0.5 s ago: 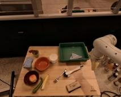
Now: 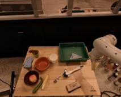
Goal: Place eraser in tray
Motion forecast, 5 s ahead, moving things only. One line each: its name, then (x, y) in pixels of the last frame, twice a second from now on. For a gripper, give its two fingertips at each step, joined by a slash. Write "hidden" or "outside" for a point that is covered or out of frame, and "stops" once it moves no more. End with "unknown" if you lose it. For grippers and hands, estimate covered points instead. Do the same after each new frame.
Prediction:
robot's right gripper: (94, 70)/(90, 56) (94, 70)/(90, 56) (94, 70)/(90, 56) (95, 74)/(90, 60) (96, 77)/(90, 62) (96, 80)/(90, 65) (96, 85)/(89, 69) (95, 89)/(86, 73) (92, 90)/(83, 74) (87, 91)/(78, 76) (84, 92)/(75, 77)

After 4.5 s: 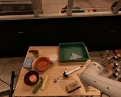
robot's right gripper: (87, 91)/(78, 76) (84, 92)/(75, 77) (81, 91)/(72, 78) (81, 92)/(71, 79) (80, 93)/(71, 80) (80, 93)/(71, 80) (81, 93)/(71, 81) (81, 93)/(72, 80) (81, 93)/(72, 80) (82, 92)/(73, 80) (81, 90)/(74, 81)

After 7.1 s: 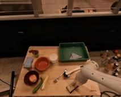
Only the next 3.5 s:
wooden board eraser: (73, 86) (73, 86) (73, 86) (73, 86) (74, 86) (75, 85) (76, 83) (76, 77)
robot's right gripper: (82, 89)/(72, 78) (81, 91)/(70, 80) (79, 92)/(68, 81) (78, 91)/(70, 83) (75, 88)/(73, 86) (76, 85)/(75, 85) (78, 82)/(77, 82) (78, 76)/(78, 75)

